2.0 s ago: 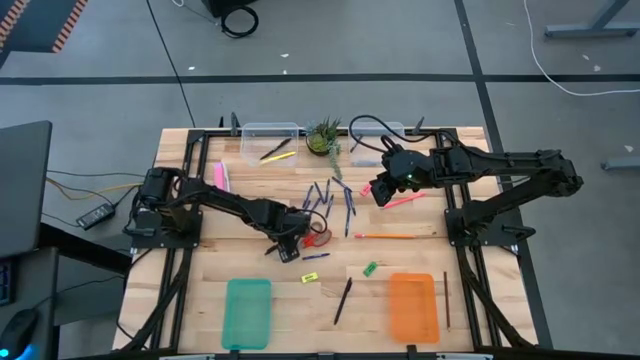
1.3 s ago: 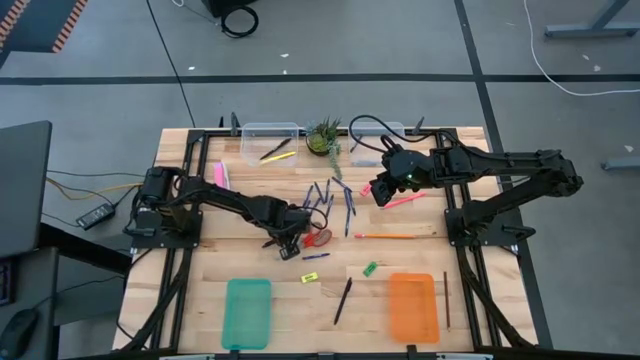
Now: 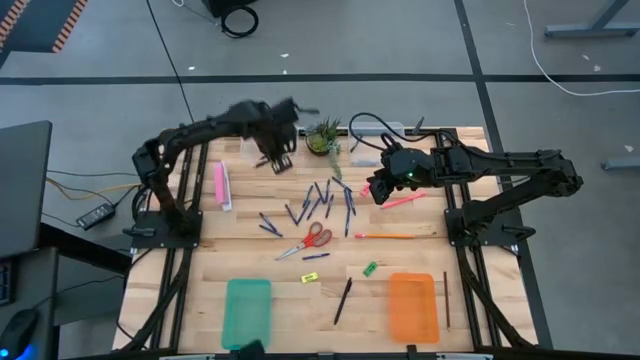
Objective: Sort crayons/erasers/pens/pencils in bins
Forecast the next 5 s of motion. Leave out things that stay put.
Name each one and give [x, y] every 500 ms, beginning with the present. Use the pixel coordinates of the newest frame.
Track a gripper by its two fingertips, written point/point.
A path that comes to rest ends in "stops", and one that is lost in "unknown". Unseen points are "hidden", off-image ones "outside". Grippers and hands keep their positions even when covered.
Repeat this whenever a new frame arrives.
black pen: [275, 156] [264, 135] [267, 142] [266, 148] stops
robot's left gripper: [278, 154]/[278, 155] [269, 131]/[270, 132] [270, 131]/[274, 137] [284, 128]/[288, 134] [296, 174]/[299, 179] [327, 228]/[332, 232] [348, 269]/[353, 273] [342, 271]/[344, 272] [344, 268]/[352, 273] [339, 273]/[350, 280] [341, 285]/[350, 292]
robot's right gripper: [367, 179]/[374, 173] [362, 170]/[369, 163] [364, 161]/[372, 156] [361, 171]/[369, 167] [367, 232]/[372, 227] [387, 269]/[390, 261] [395, 279]/[396, 269] [406, 288]/[407, 278] [405, 287]/[406, 277] stops

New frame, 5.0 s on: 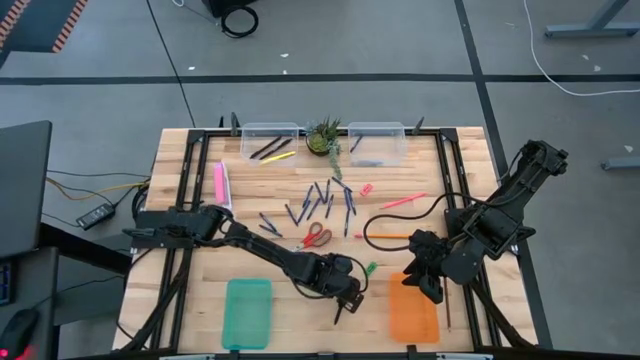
black pen: [343, 301] [345, 304] [345, 304] [345, 304] [345, 304] hidden [325, 299] [318, 292] [309, 282] stops
robot's left gripper: [341, 285]/[350, 292] [344, 293]/[352, 299] [333, 288]/[341, 295] [352, 281]/[356, 291] [354, 296]/[357, 304] [346, 304]/[350, 311] [336, 300]/[338, 306] [318, 279]/[319, 286] [321, 265]/[321, 272] [294, 262]/[295, 269] [257, 232]/[259, 238]
robot's right gripper: [403, 283]/[405, 274] [403, 283]/[405, 274] [403, 283]/[405, 274] [404, 283]/[405, 273] [404, 284]/[405, 273] [402, 281]/[404, 271] [402, 281]/[404, 271] [398, 275]/[400, 265] [393, 266]/[396, 256] [382, 266]/[382, 254] [331, 264]/[332, 253]

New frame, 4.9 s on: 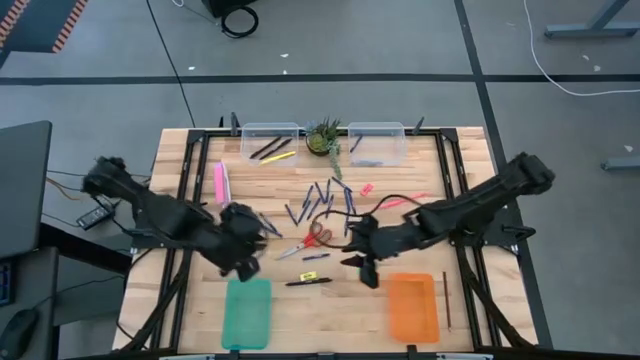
black pen: [309, 282] [309, 282] [309, 282] [309, 282] [309, 282] [309, 283] [309, 284] [296, 263] [283, 178] [275, 140] [269, 132]
robot's left gripper: [263, 237]/[265, 243] [250, 231]/[251, 236] [247, 238]/[247, 243] [252, 241]/[252, 245] [254, 241]/[255, 244] [255, 241]/[255, 243] [255, 242]/[255, 243] [253, 241]/[254, 242] [233, 202]/[233, 204] [231, 179]/[232, 185] [233, 166]/[235, 171]
robot's right gripper: [340, 263]/[341, 252] [315, 270]/[316, 259] [321, 287]/[322, 274] [324, 285]/[324, 272] [327, 286]/[328, 274] [326, 288]/[325, 282] [326, 286]/[326, 283] [314, 265]/[314, 261] [297, 184]/[299, 181] [277, 147]/[279, 145] [284, 142]/[286, 139]

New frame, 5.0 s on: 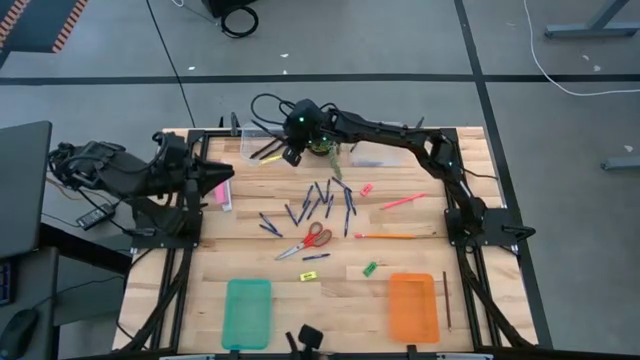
black pen: [269, 132] [272, 129] [274, 138] [275, 147] [272, 152] stops
robot's left gripper: [233, 166]/[235, 171] [233, 155]/[236, 159] [233, 154]/[236, 157] [233, 154]/[236, 157] [233, 154]/[236, 158] [234, 157]/[236, 161] [237, 174]/[238, 178] [238, 180]/[240, 185] [239, 187]/[240, 191] stops
robot's right gripper: [284, 142]/[286, 139] [286, 139]/[288, 136] [284, 138]/[285, 135] [283, 137]/[286, 131] [280, 142]/[284, 135] [301, 182]/[305, 174] [320, 208]/[327, 200] [339, 237]/[348, 232] [340, 221]/[349, 219] stops

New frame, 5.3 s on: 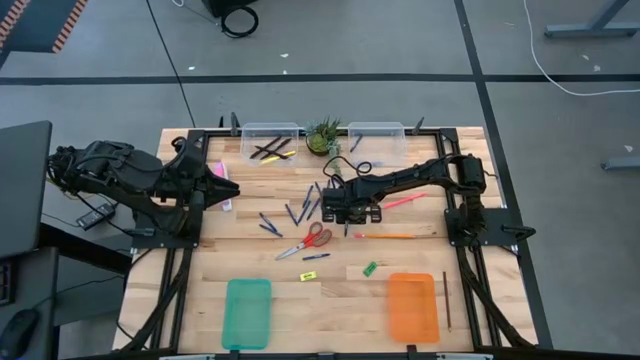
blue crayon: [347, 224] [344, 223] [348, 225] [348, 226] [348, 194] [349, 161] [363, 138] [367, 140] [378, 149] [393, 148] [396, 148]
robot's left gripper: [239, 186]/[240, 191] [239, 186]/[240, 191] [239, 189]/[240, 193] [238, 192]/[239, 196] [238, 192]/[239, 196] [236, 195]/[237, 199] [236, 194]/[237, 198] [241, 165]/[243, 168] [240, 154]/[243, 157] stops
robot's right gripper: [343, 222]/[350, 222] [342, 223]/[349, 223] [344, 227]/[350, 227] [347, 229]/[348, 228] [332, 218]/[334, 218] [343, 162]/[345, 162] [362, 139]/[364, 138] [366, 141]/[368, 140] [361, 143]/[367, 140] [338, 174]/[342, 169] [333, 183]/[337, 178]

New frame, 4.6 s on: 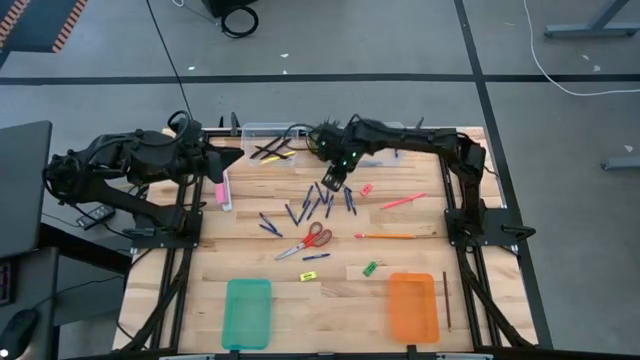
blue crayon: [341, 184] [341, 184] [341, 184] [341, 184] [341, 184] [341, 185] [341, 186] [341, 177] [360, 144] [365, 148] hidden
robot's left gripper: [241, 150]/[244, 151] [243, 154]/[246, 156] [245, 159]/[247, 161] stops
robot's right gripper: [333, 178]/[337, 173] [335, 185]/[339, 180] [338, 187]/[342, 182] [339, 185]/[344, 180] [339, 186]/[343, 181] [342, 190]/[346, 185] [343, 189]/[343, 188] [339, 177]/[339, 176] [360, 142]/[361, 142] [365, 140]/[369, 138] [355, 156]/[361, 153]

